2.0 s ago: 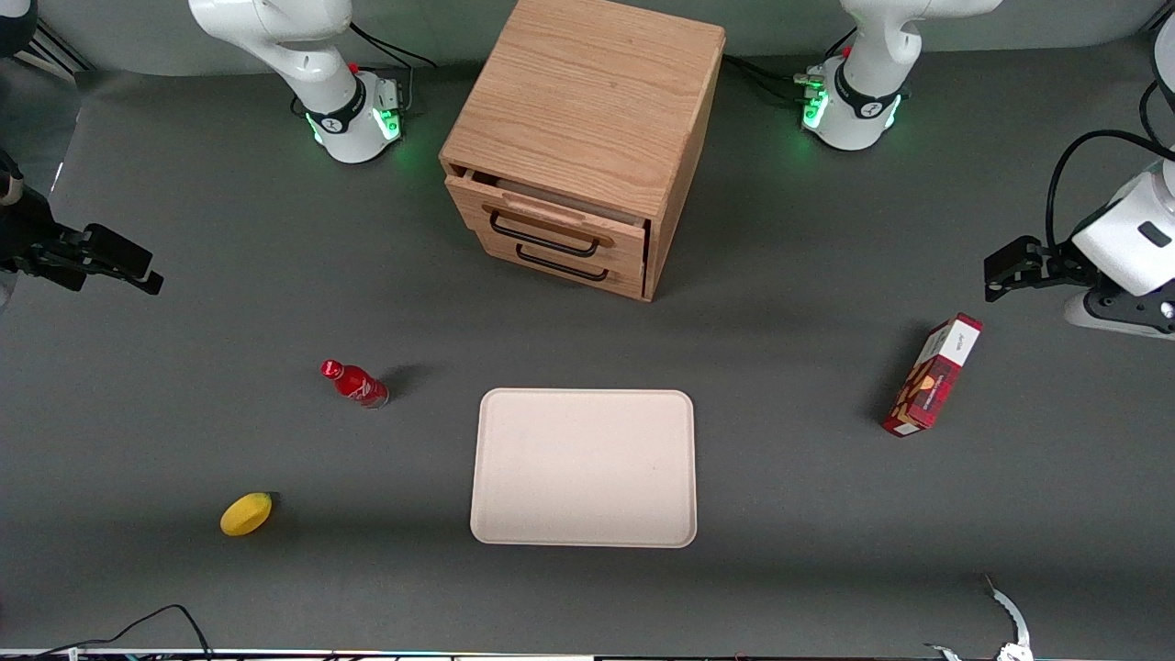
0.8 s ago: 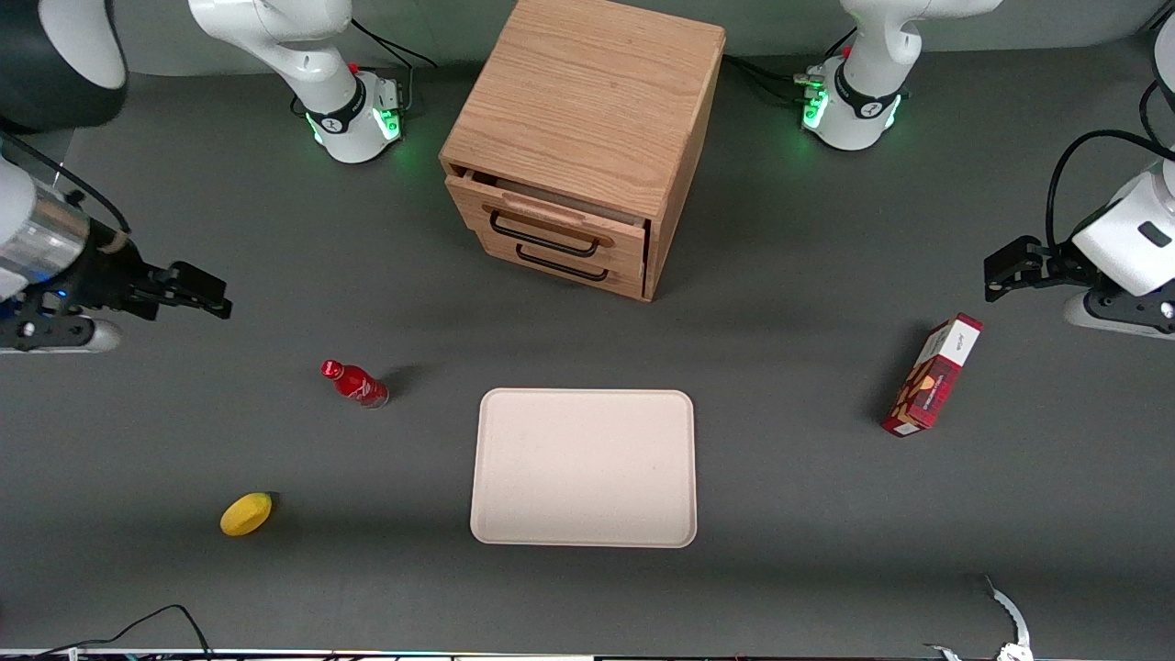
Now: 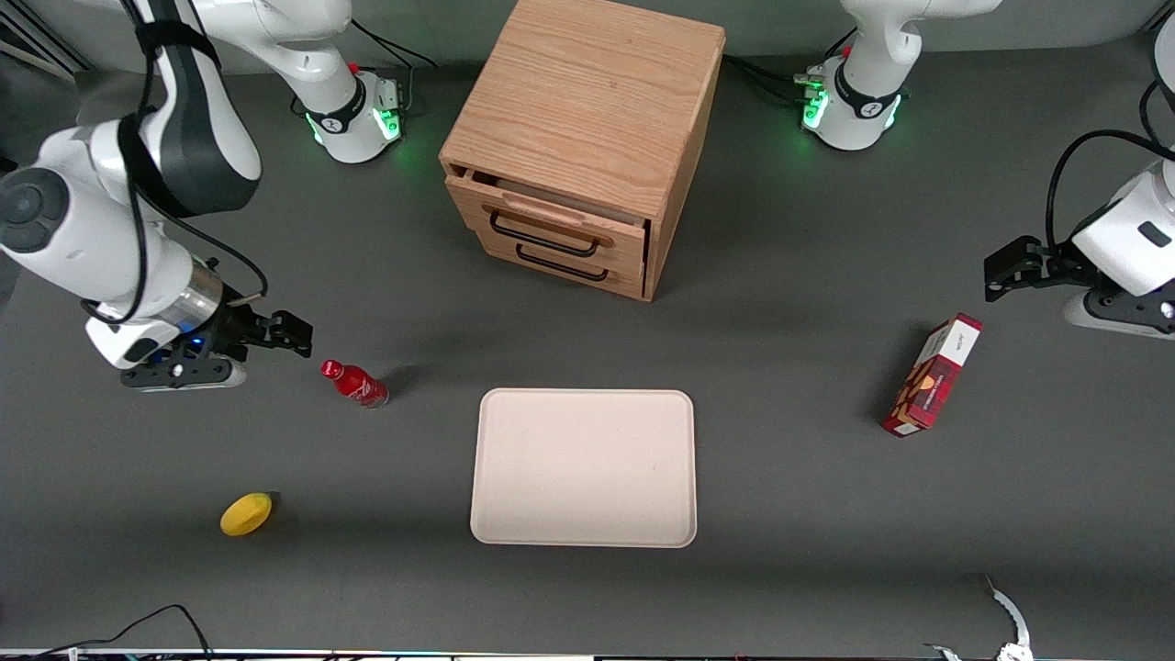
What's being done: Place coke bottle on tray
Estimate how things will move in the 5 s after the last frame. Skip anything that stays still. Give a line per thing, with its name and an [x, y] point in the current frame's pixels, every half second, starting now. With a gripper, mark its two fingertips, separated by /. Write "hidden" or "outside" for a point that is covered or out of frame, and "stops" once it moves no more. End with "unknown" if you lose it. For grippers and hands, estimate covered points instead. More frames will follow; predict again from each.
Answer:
red coke bottle: [358, 384] [358, 384] [358, 384] [358, 384] [358, 384] [358, 384] [347, 385] [297, 357] [256, 316] [273, 321] [346, 341]
gripper: [249, 356]/[308, 353] [285, 365]/[340, 360] [302, 369]/[355, 362] [306, 372]/[356, 365] [312, 376]/[355, 370] [326, 376]/[344, 374] [319, 377]/[337, 375] [256, 350]/[278, 349] [198, 298]/[222, 296] [211, 316]/[234, 314] [308, 327]/[332, 325]

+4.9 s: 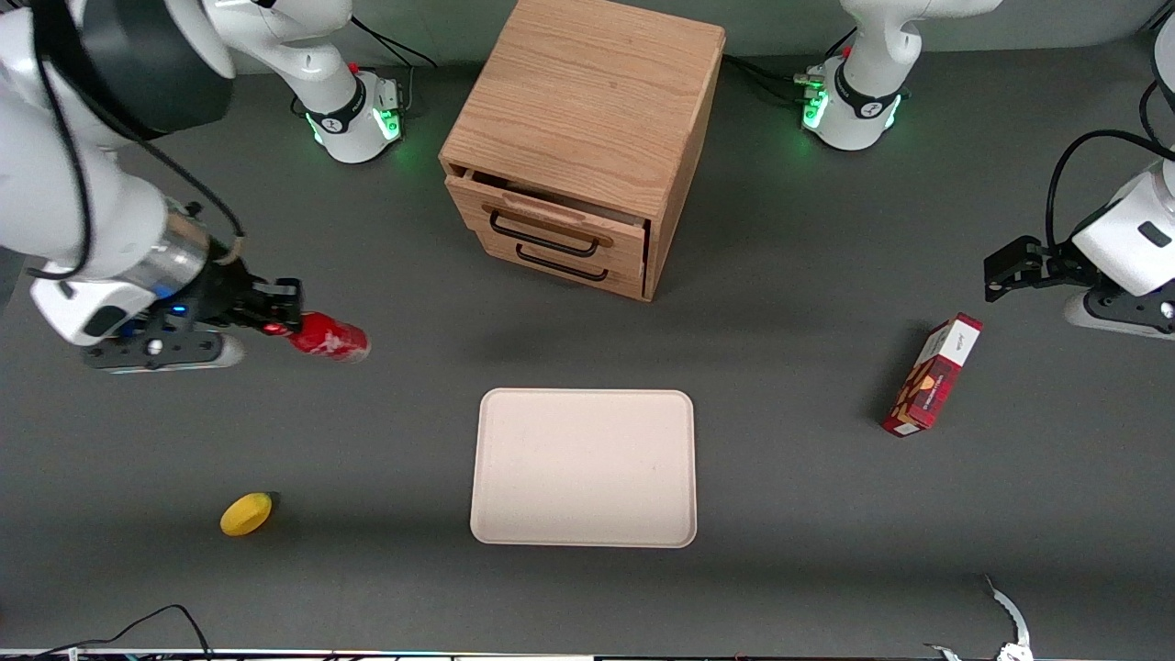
red coke bottle: [325, 336] [415, 359] [472, 415] [489, 460] [498, 483] [498, 494] stops
gripper: [280, 327]/[304, 326] [386, 341]/[409, 341] [442, 412]/[463, 411] [460, 452]/[481, 451] [469, 477]/[489, 475] [472, 489]/[491, 487] [470, 493]/[495, 491] [450, 494]/[508, 488] [419, 472]/[481, 468] [312, 403]/[381, 407] [229, 389]/[298, 393]

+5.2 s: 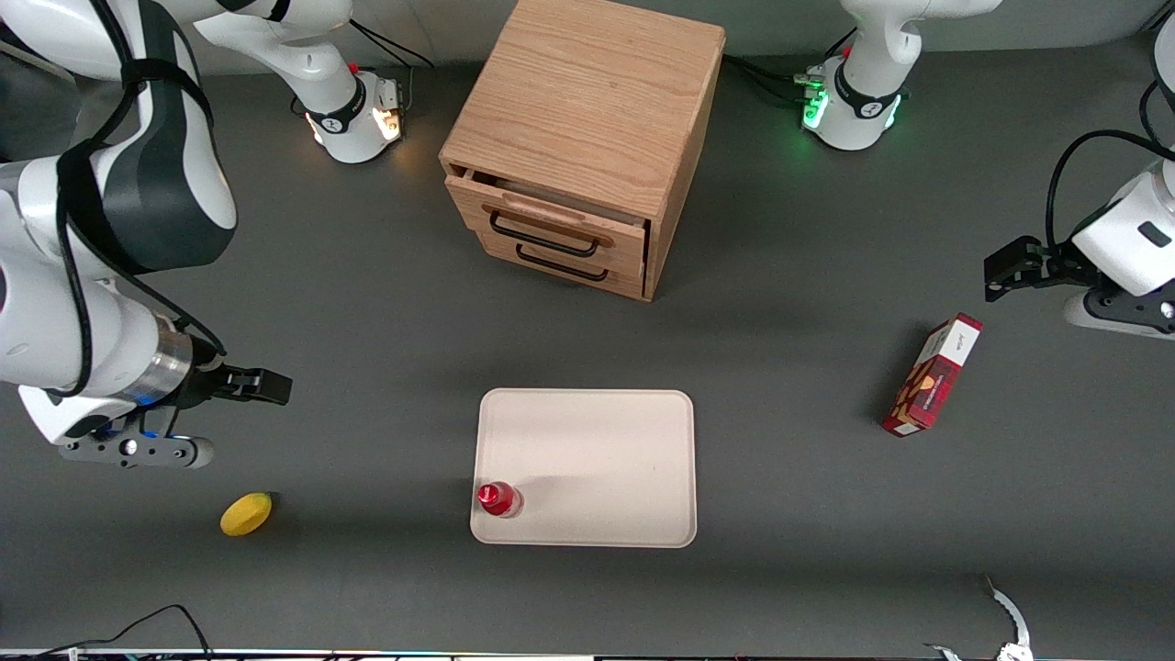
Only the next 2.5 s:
gripper: [214, 392]/[282, 397] [168, 362]/[238, 370] [71, 318]/[140, 326] [44, 320]/[115, 324] [94, 301]/[172, 298] [122, 294]/[196, 292]

